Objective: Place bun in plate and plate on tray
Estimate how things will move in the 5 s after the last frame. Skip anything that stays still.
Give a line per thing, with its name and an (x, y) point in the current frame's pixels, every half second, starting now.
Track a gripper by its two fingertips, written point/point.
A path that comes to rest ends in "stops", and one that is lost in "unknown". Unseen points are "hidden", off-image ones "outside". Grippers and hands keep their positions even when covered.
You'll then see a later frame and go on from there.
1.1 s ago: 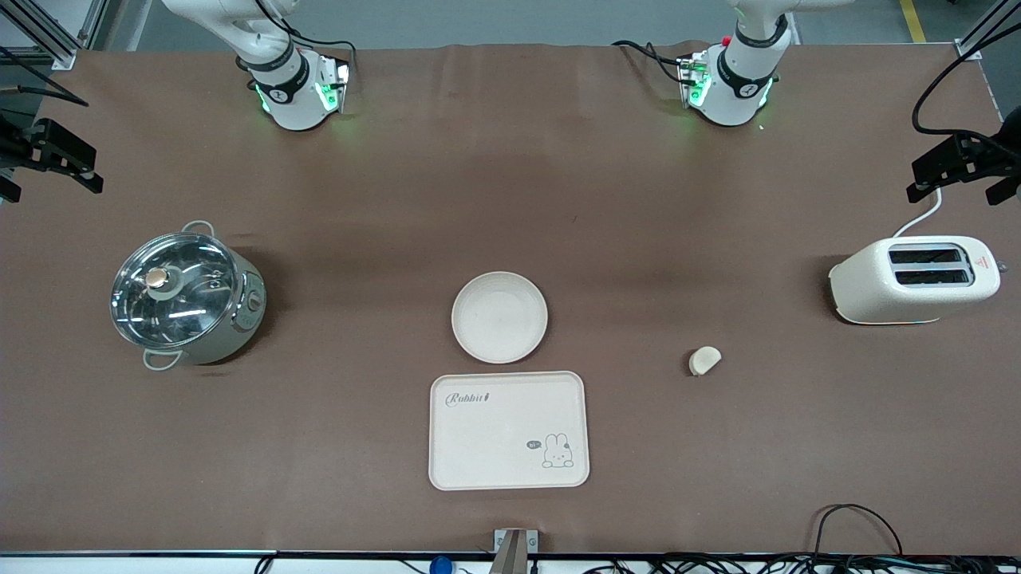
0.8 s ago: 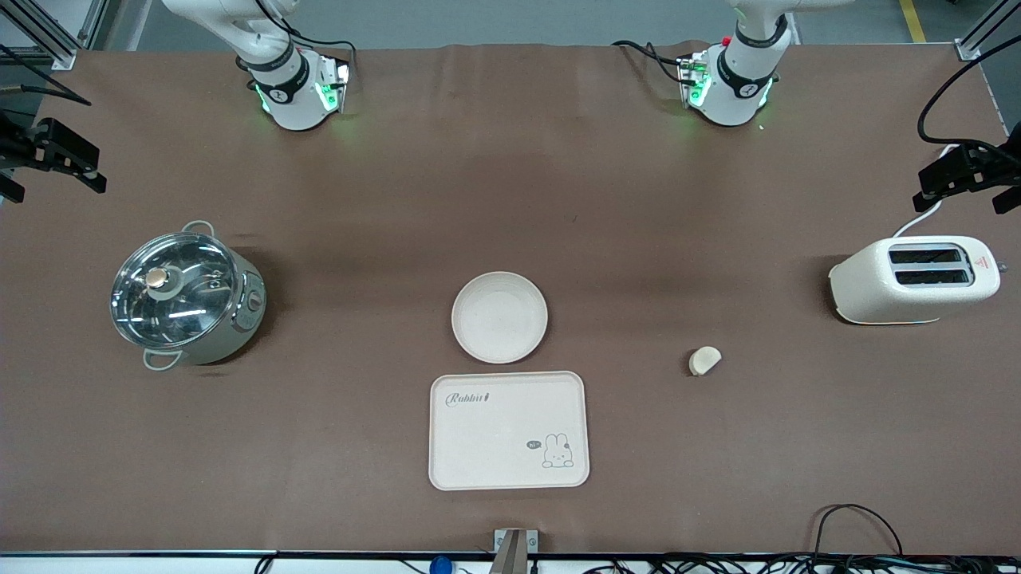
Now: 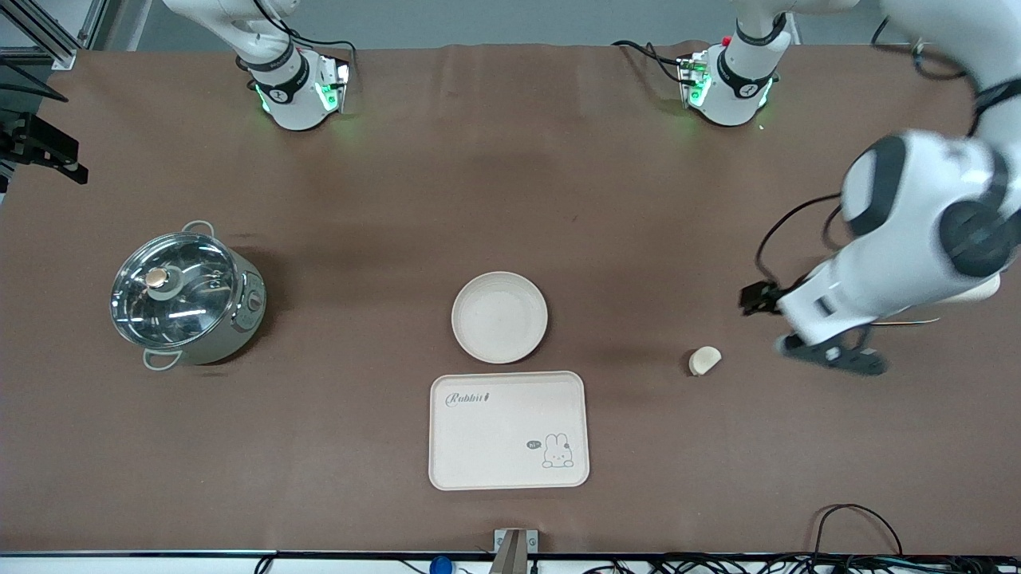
small white bun: (705, 360) (705, 360) hidden hidden hidden hidden hidden hidden (533, 306) (528, 315) (522, 362)
round cream plate: (499, 317) (499, 317) (499, 317) (499, 317) (499, 317) (499, 317) (499, 317) (500, 317) (505, 314) (500, 318) (492, 363)
robot's left gripper: (745, 311)/(800, 325) (685, 348)/(729, 360) (677, 349)/(717, 363) (689, 354)/(708, 361) (681, 353)/(685, 354) (571, 308)/(574, 308) (518, 313)/(523, 312) (501, 321)/(534, 316) (582, 342)/(627, 343) (699, 344)/(751, 352) (789, 299)/(851, 304)
robot's right gripper: (9, 187)/(84, 178) (33, 205)/(103, 196) (74, 231)/(133, 229) (137, 245)/(192, 249) (234, 275)/(284, 282) (362, 288)/(404, 290) (433, 296)/(470, 297) (448, 303)/(475, 305) (462, 306)/(464, 306) (454, 305)/(456, 305) (449, 346)/(451, 346)

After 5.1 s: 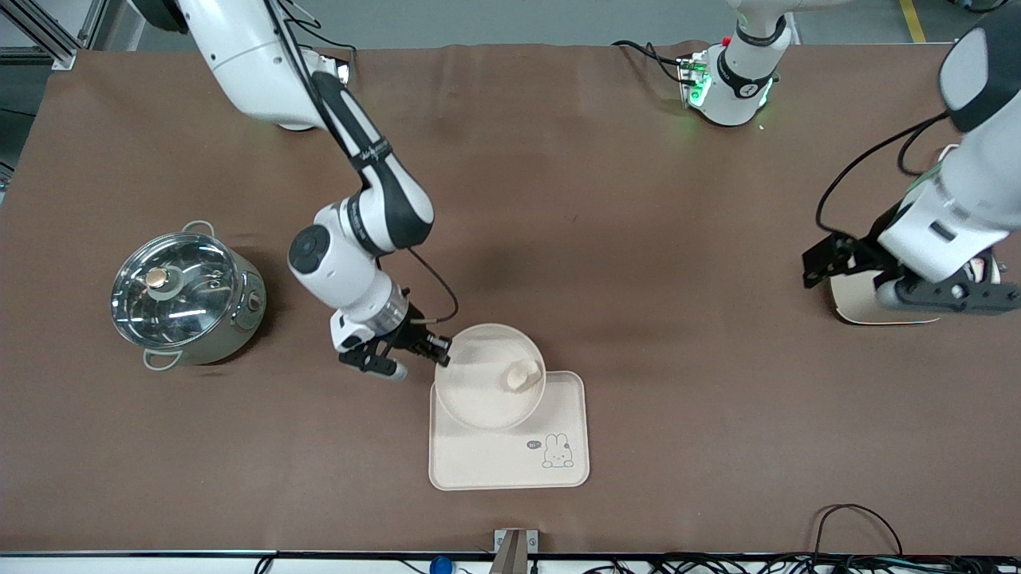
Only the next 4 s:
small white bun: (520, 376) (526, 412) (528, 426) stops
round cream plate: (490, 376) (496, 414) (498, 427) stops
robot's left gripper: (808, 283)/(872, 287) (827, 241)/(897, 245) (844, 233)/(914, 234) (866, 223)/(937, 223) (867, 224)/(937, 224) (866, 225)/(936, 225) (870, 231)/(940, 231) stops
robot's right gripper: (444, 362)/(446, 363) (450, 400)/(452, 400) (458, 411)/(460, 412) (449, 416)/(462, 420) (440, 406)/(476, 416) (314, 363)/(362, 368) (165, 304)/(224, 306) (37, 209)/(103, 212) (47, 171)/(112, 171)

